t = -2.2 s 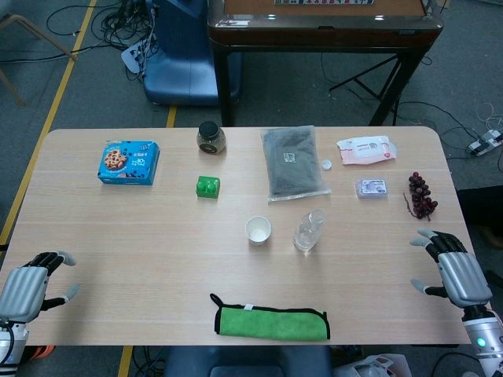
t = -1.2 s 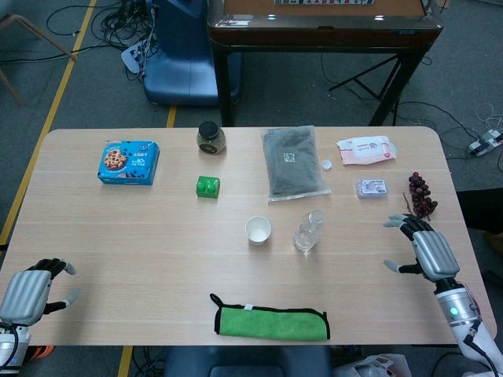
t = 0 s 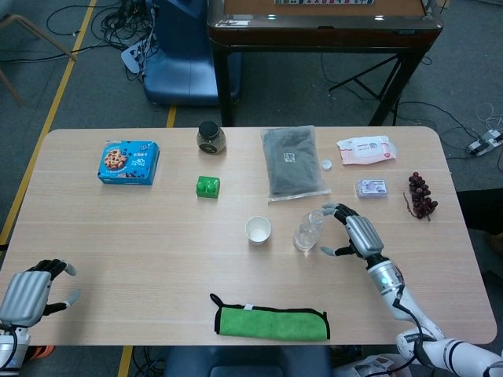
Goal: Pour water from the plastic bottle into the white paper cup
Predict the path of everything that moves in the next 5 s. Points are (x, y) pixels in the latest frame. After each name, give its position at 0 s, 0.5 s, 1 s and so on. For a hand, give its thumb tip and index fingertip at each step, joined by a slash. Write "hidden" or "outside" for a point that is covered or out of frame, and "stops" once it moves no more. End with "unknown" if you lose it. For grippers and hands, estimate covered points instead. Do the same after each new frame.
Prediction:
clear plastic bottle: (309, 231) (307, 232) (305, 233) (303, 235) (305, 234) (308, 226) (308, 216) (306, 210) (305, 209) (306, 205) (305, 201)
left robot hand: (79, 291)/(75, 275) (79, 291)/(75, 275) (78, 291)/(75, 275) (78, 291)/(74, 275) (77, 291)/(74, 274) (76, 289)/(72, 273) (74, 286)/(67, 271) (68, 285)/(62, 269) (67, 284)/(61, 268) (66, 284)/(60, 269) (65, 285)/(58, 274)
right robot hand: (321, 248)/(321, 213) (306, 250)/(307, 210) (299, 250)/(298, 214) (295, 251)/(293, 221) (294, 247)/(294, 223) (298, 238)/(298, 214) (302, 228)/(300, 202) (304, 222)/(298, 196) (307, 219)/(298, 194) (307, 215)/(297, 189) (306, 212)/(299, 184)

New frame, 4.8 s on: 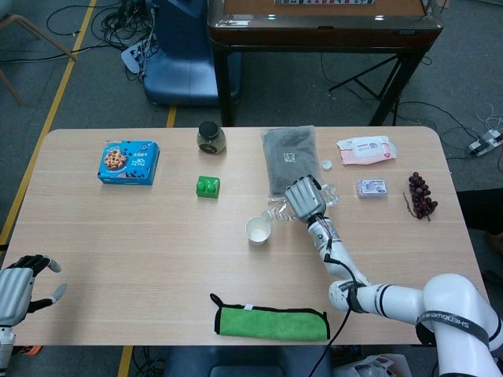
clear plastic bottle: (305, 203) (304, 200) (303, 199) (302, 199) (296, 203) (286, 214) (286, 220) (299, 227) (297, 233) stops
left robot hand: (65, 284)/(59, 271) (65, 285)/(57, 278) (65, 285)/(56, 281) (66, 286)/(55, 283) (65, 285)/(54, 284) (66, 285)/(55, 282) (69, 287)/(59, 282) (71, 288)/(61, 283) (70, 288)/(61, 283) (71, 288)/(62, 283) (74, 287)/(65, 281)
right robot hand: (307, 213)/(299, 185) (306, 210)/(299, 182) (304, 210)/(296, 181) (303, 210)/(296, 181) (297, 215)/(287, 186) (287, 226)/(274, 199) (286, 234)/(279, 206) (292, 239)/(292, 209) (292, 248)/(287, 215) (301, 254)/(293, 208) (331, 260)/(323, 211)

